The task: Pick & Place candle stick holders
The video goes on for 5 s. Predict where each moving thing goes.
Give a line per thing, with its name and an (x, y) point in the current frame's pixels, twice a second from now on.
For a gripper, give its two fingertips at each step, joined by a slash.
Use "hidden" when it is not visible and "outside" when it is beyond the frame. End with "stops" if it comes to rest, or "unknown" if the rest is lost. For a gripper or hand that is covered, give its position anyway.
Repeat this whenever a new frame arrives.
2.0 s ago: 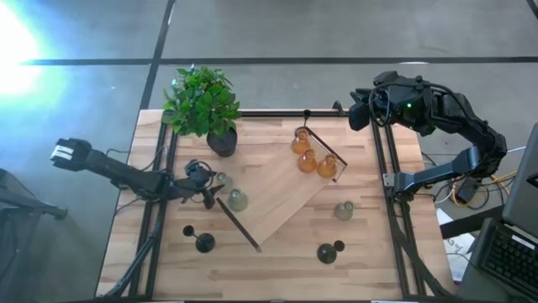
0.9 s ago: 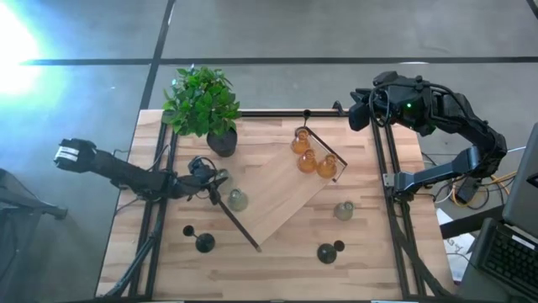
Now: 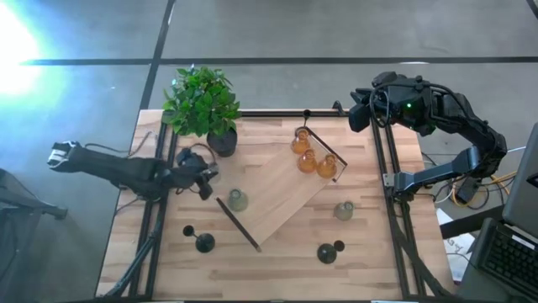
green glass candle holder: (211, 173) (197, 162) (182, 151) (180, 147) (204, 158) (227, 167) (235, 180) (255, 193) (264, 195) (268, 195) (270, 202)
robot's left gripper: (214, 166)/(217, 171) (204, 163)/(206, 169) (184, 142)/(185, 148) (186, 140)/(187, 147) (210, 152)/(210, 160) (228, 158)/(228, 167) (236, 171)/(235, 180) (255, 185)/(254, 193) (276, 192)/(277, 201) (266, 183)/(270, 191) (270, 193)/(274, 200)
robot's right gripper: (351, 94)/(355, 91) (367, 99)/(369, 97) (392, 117)/(392, 117) (387, 138)/(387, 138) stops

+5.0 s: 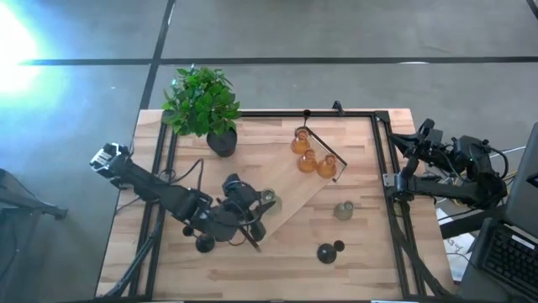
green glass candle holder: (270, 202) (267, 204) (263, 205) (262, 205) (262, 205) (263, 206) (264, 208) (265, 210) stops
robot's left gripper: (270, 193)/(274, 199) (266, 196)/(270, 202) (261, 195)/(266, 200) (261, 196)/(265, 202) (262, 197)/(266, 203) (262, 198)/(268, 206) (263, 199)/(269, 207) (264, 200)/(271, 209) (265, 200)/(273, 213) (266, 199)/(274, 212) (269, 194)/(278, 208)

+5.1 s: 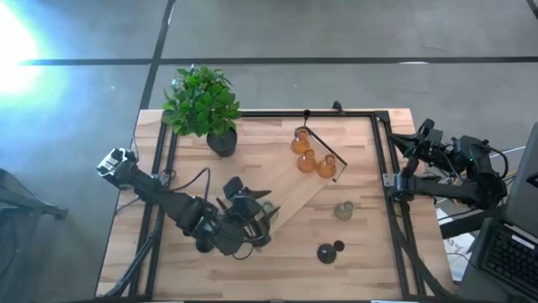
robot's left gripper: (270, 191)/(279, 206) (269, 177)/(278, 193) (257, 174)/(258, 178) (251, 168)/(251, 168) (254, 176)/(254, 176) (253, 183)/(253, 183) (249, 189)/(249, 189) (261, 183)/(261, 183) (271, 214)/(271, 214) (278, 223)/(278, 223) (277, 218)/(277, 218)

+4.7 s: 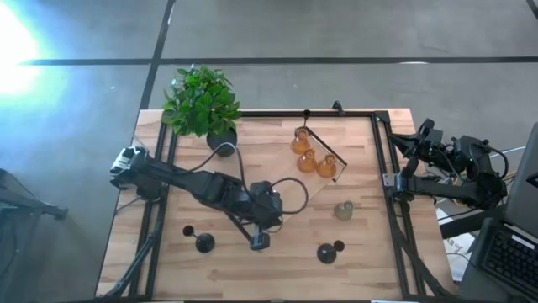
robot's left gripper: (279, 223)/(279, 223) (274, 216)/(274, 216) (275, 210)/(275, 210) (278, 210)/(278, 210) (269, 194)/(269, 194) (265, 193)/(265, 193) (264, 194)/(264, 194) (261, 195)/(261, 195) (261, 193)/(261, 193) (263, 179)/(263, 179) (261, 170)/(261, 170)

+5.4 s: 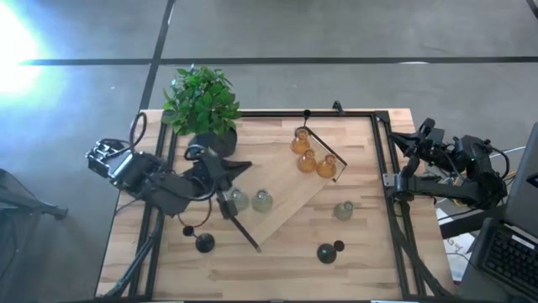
robot's left gripper: (250, 163)/(250, 163) (236, 148)/(236, 148) (228, 141)/(228, 141) (222, 133)/(222, 133) (222, 134)/(222, 134) (221, 134)/(221, 134) (221, 134)/(221, 134) (220, 132)/(220, 133) (218, 127)/(218, 127) (218, 120)/(218, 121) (218, 119)/(218, 120)
robot's right gripper: (388, 135)/(388, 135) (400, 134)/(400, 134) (371, 162)/(371, 162) (377, 134)/(377, 134) (341, 197)/(340, 197) (355, 206)/(355, 206) (371, 193)/(371, 193) (360, 191)/(360, 191) (360, 210)/(360, 210) (359, 210)/(359, 209) (356, 213)/(356, 204)

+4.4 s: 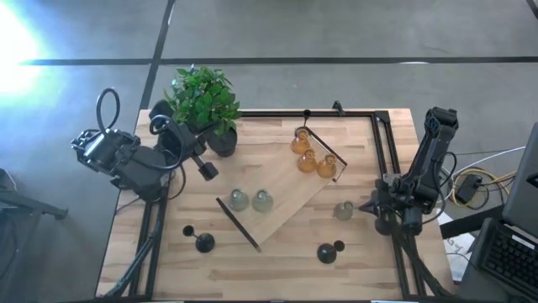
green glass candle holder: (344, 211) (343, 211) (343, 210) (340, 210) (338, 210) (338, 210) (339, 211) (338, 212) (324, 214) (306, 217) (288, 220)
robot's left gripper: (218, 121)/(218, 122) (218, 120)/(218, 120) (218, 119)/(219, 119) (218, 118)/(218, 118) (216, 117)/(216, 117) (217, 118)/(217, 119) (219, 129)/(219, 129) (220, 146)/(221, 147) stops
robot's right gripper: (359, 210)/(359, 210) (356, 214)/(357, 205) (352, 214)/(352, 206) (346, 213)/(347, 205) (341, 213)/(343, 204) (336, 214)/(339, 201) (335, 212)/(336, 205) (332, 214)/(333, 207) (330, 203)/(331, 195) (307, 213)/(308, 204) (282, 218)/(283, 209)

